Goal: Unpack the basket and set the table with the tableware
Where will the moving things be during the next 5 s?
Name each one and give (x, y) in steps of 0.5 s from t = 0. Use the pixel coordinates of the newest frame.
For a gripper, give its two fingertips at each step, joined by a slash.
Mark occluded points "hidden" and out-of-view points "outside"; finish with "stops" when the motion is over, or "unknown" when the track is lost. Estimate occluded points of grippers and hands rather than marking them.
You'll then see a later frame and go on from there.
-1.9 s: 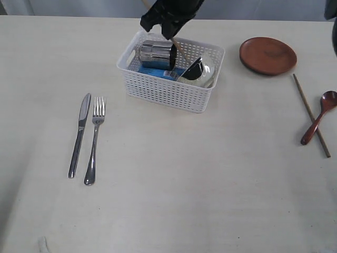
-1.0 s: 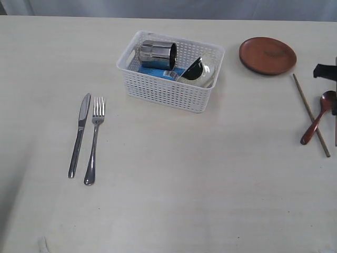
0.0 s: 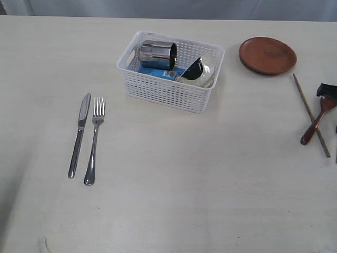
steel cup: (158, 55) (158, 55) (158, 55) (158, 55) (158, 55) (157, 55) (157, 54) (156, 42) (113, 4) (102, 61) (104, 64)
robot's right gripper: outside (329, 132)/outside (329, 90)/outside outside/(242, 3) (162, 19)/(178, 26) (160, 44)/(175, 51) (158, 47)/(172, 54) (152, 28)/(154, 29) outside (89, 65)/(91, 63) (93, 69)/(94, 68)

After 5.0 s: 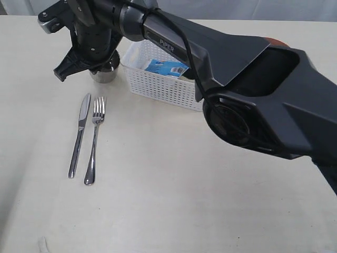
steel cup: (104, 64) (97, 69) (94, 67) stops
blue snack packet: (167, 71) (167, 71) (167, 71) (167, 71) (167, 71) (167, 71) (167, 71) (167, 71) (164, 65) (164, 64) (155, 58)
pale ceramic bowl: (199, 73) (199, 73) (199, 73) (199, 73) (199, 73) (199, 73) (199, 73) (199, 73) (192, 71) (193, 70) (184, 67)
robot's right gripper: (93, 69)/(94, 68) (88, 71)/(98, 65) (79, 57)/(89, 50) outside outside (194, 19)/(206, 17) (206, 22)/(218, 22) (200, 53)/(212, 55) (200, 66)/(212, 67) (213, 65)/(215, 65) (207, 60)/(208, 60)

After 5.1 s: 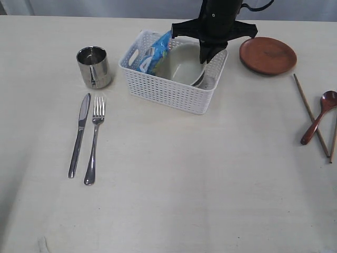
blue snack packet: (153, 57) (155, 57) (156, 57) (156, 59) (152, 28) (228, 10) (272, 31) (270, 42) (274, 45) (277, 53) (279, 54)
pale ceramic bowl: (181, 66) (181, 67) (189, 72) stops
robot's right gripper: (203, 61)/(205, 61) (184, 58)/(206, 59) (164, 19)/(187, 27) (150, 52)/(171, 61) (164, 20)/(165, 21) outside (293, 33)/(293, 33) (279, 49)/(279, 50) (286, 36)/(289, 45) (292, 41)/(298, 53) (318, 64)/(321, 68)

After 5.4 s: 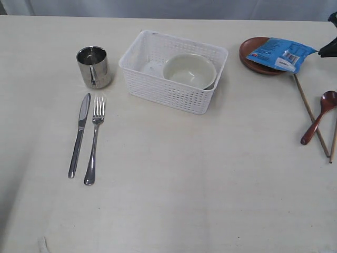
blue snack packet: (281, 55) (274, 54) (267, 52) (261, 51) (261, 51) (261, 51) (261, 51) (265, 51) (266, 51) (266, 51) hidden
pale ceramic bowl: (190, 73) (190, 73) (190, 73) (190, 73) (190, 73) (190, 73) (194, 72) (207, 58) (175, 24) (162, 105) (158, 139)
white plastic basket: (173, 72) (173, 72) (173, 72) (173, 72) (173, 72) (173, 72) (176, 70) (191, 67) (194, 65) stops
robot's right gripper: (318, 54)/(319, 55) (306, 46)/(307, 47) outside (171, 30)/(176, 31) (137, 41)/(156, 41) (152, 65)/(170, 64) (162, 77)/(172, 76) (186, 62)/(188, 61) (159, 12)/(162, 12) (121, 120)/(124, 118) (132, 158)/(134, 156)

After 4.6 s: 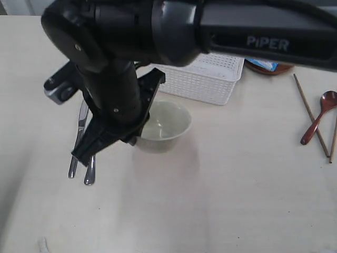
pale ceramic bowl: (161, 127) (157, 142) (153, 137) (152, 134) (150, 129) stops
robot's right gripper: (130, 137)/(132, 135) (130, 157)/(132, 155) (129, 153)/(131, 151) (128, 148)/(130, 146) (128, 146)/(130, 143) (129, 160)/(142, 143) (126, 111)/(144, 92) (302, 37)/(328, 31) (318, 93)/(335, 97) (319, 109)/(331, 112) (323, 105)/outside

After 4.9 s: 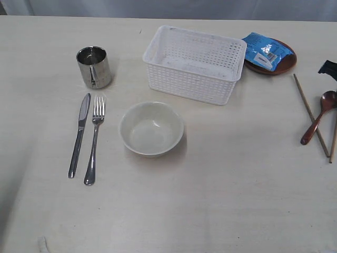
dark red wooden spoon: (320, 115) (320, 115) (320, 116) (319, 117) (327, 71) (213, 51) (179, 93) (176, 129) (175, 137) (171, 133) (169, 136)
robot's right gripper: (335, 106)/outside (318, 102)/(335, 114) (313, 110)/(330, 122) (318, 115)/(322, 118) (333, 73)/outside (194, 33)/(199, 32) (155, 104)/(160, 101) (170, 134)/(174, 131) (167, 137)/(171, 133) (155, 131)/(167, 122) (172, 90)/(189, 76)

